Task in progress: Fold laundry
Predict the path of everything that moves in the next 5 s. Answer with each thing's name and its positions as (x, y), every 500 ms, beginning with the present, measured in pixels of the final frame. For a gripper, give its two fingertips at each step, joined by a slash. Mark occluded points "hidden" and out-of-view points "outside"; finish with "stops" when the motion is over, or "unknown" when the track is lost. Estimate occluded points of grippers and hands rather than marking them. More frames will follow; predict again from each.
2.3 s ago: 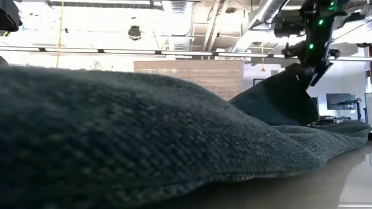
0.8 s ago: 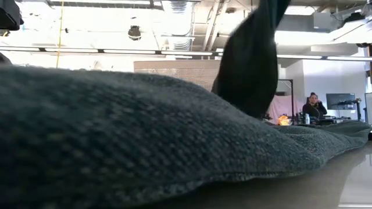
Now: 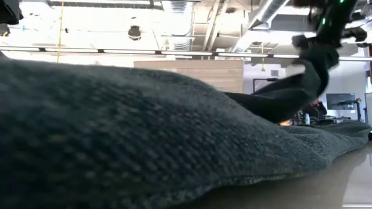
left gripper: outside outside outside outside outside outside outside outside outside (26, 65)/(31, 60) (62, 95)/(67, 93)
right gripper: (308, 65)/(314, 67) (315, 57)/(321, 59) (322, 52)/(328, 53) (329, 55)/(334, 55) (329, 88)/(336, 89) (316, 115)/(325, 115) (293, 101)/(299, 101) (270, 87)/(274, 87) (263, 84)/(266, 84) (257, 31)/(262, 31) (261, 20)/(266, 20)

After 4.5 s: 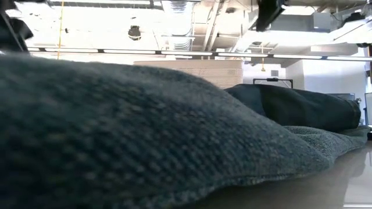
blue denim jeans: (155, 127) (155, 127) (156, 124) (157, 120) (157, 118) (157, 121) (164, 140) (165, 144) (166, 146) (166, 140) (165, 124)
left gripper: (26, 65)/(31, 60) (62, 95)/(67, 93) (69, 88)/(74, 86) (77, 81)/(81, 79) (78, 80)/(82, 78) (83, 81)/(87, 80) (91, 83)/(95, 81) outside outside outside outside
right gripper: (257, 31)/(262, 31) (261, 20)/(266, 20) (253, 58)/(258, 58) (246, 95)/(250, 96) (246, 128)/(251, 129) (183, 96)/(194, 111) (258, 122)/(264, 125) (245, 85)/(248, 94) (229, 69)/(229, 82) (219, 66)/(219, 78) (225, 36)/(226, 44)

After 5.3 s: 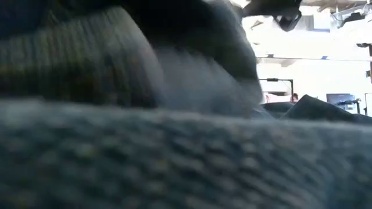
blue denim jeans: (164, 115) (163, 114) (163, 114) (162, 115) (161, 117) (160, 117) (160, 117) (161, 117) (162, 116) (169, 130) (174, 143)
right gripper: (228, 17)/(230, 23) (234, 31)/(236, 41) (232, 24)/(234, 32) (232, 39)/(236, 44) (258, 111)/(262, 119) (263, 117)/(267, 124) (263, 117)/(266, 125) (259, 104)/(263, 112) (221, 56)/(225, 65) (183, 23)/(185, 35) (172, 55)/(174, 66)

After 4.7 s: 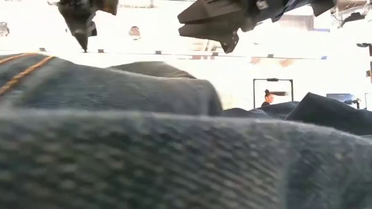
blue denim jeans: (173, 140) (174, 145) (174, 145) (174, 146) (174, 147) (145, 127) (156, 138) (165, 146) (170, 151) (178, 153) (181, 154)
left gripper: (85, 52)/(87, 49) (87, 59)/(90, 57) (63, 89)/(68, 87) (55, 116)/(60, 114) (46, 114)/(52, 112) (64, 21)/(69, 20) (62, 51)/(67, 49) (67, 80)/(71, 79) (89, 96)/(94, 94) (94, 118)/(99, 116) (92, 115)/(98, 113)
right gripper: (178, 17)/(179, 32) (169, 81)/(171, 88) (172, 82)/(174, 89) (177, 89)/(178, 96) (178, 60)/(180, 72) outside outside (224, 133)/(230, 140) (294, 168)/(311, 176) outside (229, 135)/(235, 143)

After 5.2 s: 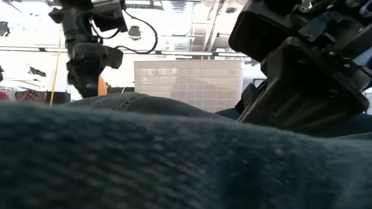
blue denim jeans: (180, 154) (179, 154) (180, 156) (173, 147) (165, 138) (157, 116) (163, 105) (174, 116) (174, 121) (169, 122) (161, 121)
left gripper: (90, 107)/(95, 105) (91, 125)/(96, 123) (95, 130)/(101, 128) (99, 91)/(104, 89) (103, 53)/(108, 51) (106, 27)/(111, 25) (97, 54)/(103, 51) (83, 119)/(91, 114) (32, 126)/(41, 122) outside outside
right gripper: (229, 135)/(235, 143) (236, 138)/(242, 146) (236, 138)/(242, 146) (178, 121)/(183, 129) (119, 103)/(124, 113) (108, 96)/(111, 103) (147, 103)/(152, 110) (253, 121)/(261, 127) (234, 121)/(241, 127) (239, 125)/(245, 130) (259, 131)/(265, 136)

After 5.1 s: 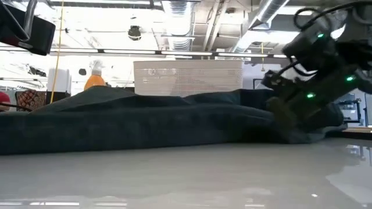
right gripper: (263, 132)/(269, 137) (260, 113)/(265, 116) (253, 128)/(258, 131) (254, 126)/(258, 130) (254, 125)/(259, 128) (255, 123)/(259, 127) (258, 116)/(262, 120) (292, 109)/(297, 112) (327, 113)/(332, 115) (321, 105)/(327, 107) (291, 84)/(299, 86)

